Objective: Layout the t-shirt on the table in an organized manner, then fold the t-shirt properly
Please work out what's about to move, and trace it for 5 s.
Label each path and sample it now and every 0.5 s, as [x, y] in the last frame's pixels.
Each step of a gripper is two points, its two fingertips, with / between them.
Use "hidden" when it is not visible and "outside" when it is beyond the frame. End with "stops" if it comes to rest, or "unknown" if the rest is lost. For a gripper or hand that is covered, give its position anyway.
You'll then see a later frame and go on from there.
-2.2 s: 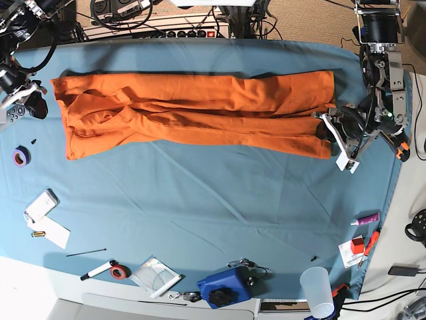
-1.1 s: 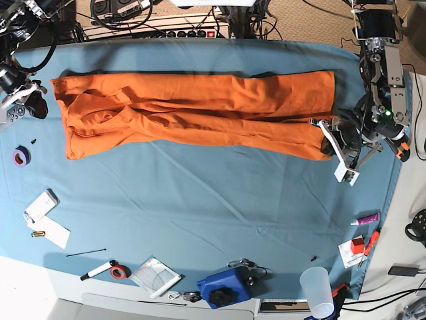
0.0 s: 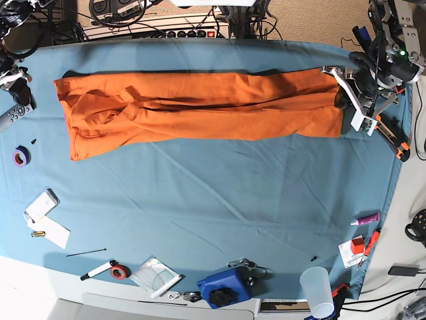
orange t-shirt: [194, 108] [194, 106] [194, 105] [194, 105] [194, 105] [194, 104] [194, 102] [193, 101] [191, 101] [201, 103] [218, 106]
robot's left gripper: [339, 110]/[338, 109] [339, 96]/[338, 96] [339, 99]/[338, 99] [339, 99]/[338, 99] [339, 99]/[338, 99] [339, 99]/[338, 99] [339, 101]/[329, 98] [350, 125]/[332, 121] [335, 101]/[320, 102] [311, 100]/[308, 100] [355, 121]/[351, 120]
robot's right gripper: [32, 99]/[31, 99] [30, 91]/[30, 90] [37, 98]/[36, 98] [63, 128]/[57, 128] [110, 121]/[104, 123] [72, 121]/[71, 121] [68, 103]/[68, 103] [74, 106]/[68, 107] [74, 106]/[68, 106] [74, 106]/[68, 106] [73, 114]/[67, 114]

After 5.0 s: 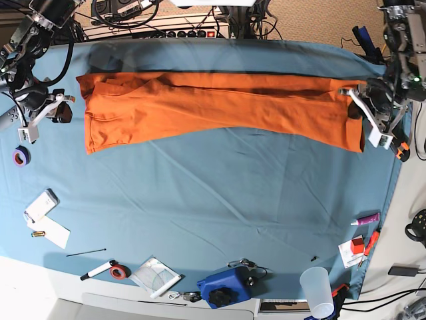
orange t-shirt: [218, 106] [199, 107] [178, 108] [175, 106] [174, 105] [174, 105] [174, 105] [174, 105] [159, 109] [140, 113] [130, 116]
robot's left gripper: [355, 121]/[351, 120] [298, 118]/[295, 116] [209, 109]/[205, 106] [187, 119]/[174, 107] [246, 115]/[237, 110] [241, 120]/[233, 116] [240, 121]/[233, 116] [240, 121]/[233, 116] [240, 122]/[232, 117] [240, 123]/[232, 118] [296, 122]/[288, 120]
robot's right gripper: [73, 114]/[67, 114] [74, 121]/[68, 121] [74, 121]/[68, 121] [73, 122]/[68, 122] [77, 128]/[72, 128] [81, 127]/[71, 128] [82, 125]/[68, 124] [104, 116]/[96, 113] [120, 112]/[118, 112] [64, 141]/[62, 141] [72, 146]/[71, 147]

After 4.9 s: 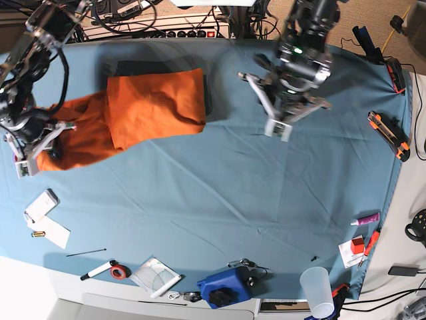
orange t-shirt: [125, 117] [145, 114] [153, 114] [156, 109] [158, 109] [162, 108] [163, 108] [160, 106] [158, 104] [155, 101] [151, 98]
robot's left gripper: [277, 120]/[269, 117] [329, 113]/[321, 113] [331, 115]/[323, 115] [332, 118]/[324, 118] [291, 120]/[283, 118] [204, 113]/[197, 106] [175, 126]/[169, 120] [189, 120]/[183, 115] [215, 128]/[191, 119] [219, 104]/[196, 103] [186, 97]/[180, 96]
robot's right gripper: [63, 147]/[62, 147] [129, 138]/[127, 138] [167, 125]/[165, 126] [219, 96]/[208, 107] [142, 133]/[133, 138] [152, 104]/[147, 106] [163, 102]/[157, 105] [116, 123]/[110, 124] [94, 121]/[88, 122] [65, 126]/[58, 127] [64, 127]/[57, 128]

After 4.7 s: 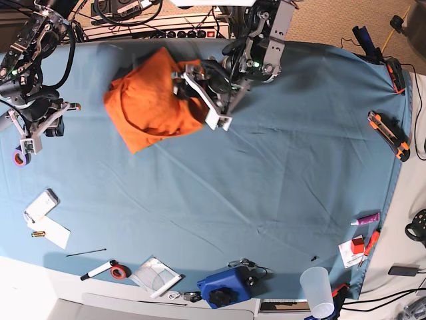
orange t-shirt: [154, 101] [149, 97] [204, 119] [244, 136] [225, 147] [218, 165] [219, 172] stops
robot's left gripper: [200, 100]/[182, 98] [187, 96]/[181, 94] [254, 111]/[249, 106] [271, 163]/[268, 156] [215, 184]/[215, 177] [229, 230]/[225, 220] [228, 221]/[227, 221] [304, 207]/[304, 206] [337, 173]/[336, 173] [363, 140]/[362, 140] [377, 102]/[376, 102]
robot's right gripper: [65, 126]/[58, 127] [58, 131]/[52, 131] [52, 130]/[45, 129] [52, 128]/[46, 127] [64, 126]/[58, 125] [75, 129]/[68, 129] [116, 156]/[110, 159] [201, 169]/[198, 171] [209, 152]/[209, 152] [159, 160]/[159, 160] [140, 99]/[140, 99]

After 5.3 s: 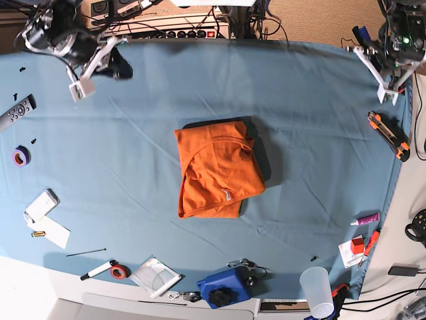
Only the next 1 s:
robot's left gripper: [374, 73]/[374, 73] [376, 23]/[376, 23] outside
robot's right gripper: [132, 71]/[131, 71] [132, 10]/[132, 10] outside

